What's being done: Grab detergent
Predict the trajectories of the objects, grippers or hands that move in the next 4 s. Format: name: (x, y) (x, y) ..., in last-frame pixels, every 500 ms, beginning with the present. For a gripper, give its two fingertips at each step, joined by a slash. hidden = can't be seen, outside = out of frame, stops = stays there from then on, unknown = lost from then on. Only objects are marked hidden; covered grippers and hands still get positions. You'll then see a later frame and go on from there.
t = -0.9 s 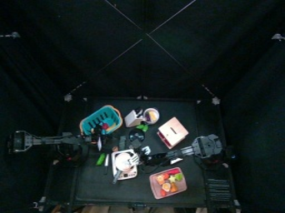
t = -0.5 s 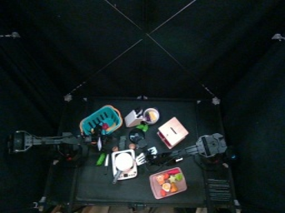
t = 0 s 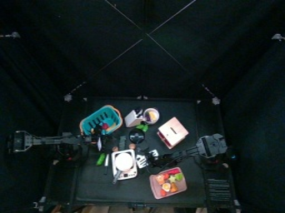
robot's right gripper: (137, 161)/(144, 156) (136, 159)/(144, 154) (137, 159)/(145, 154) (141, 158)/(149, 153) (141, 165)/(146, 157) stops

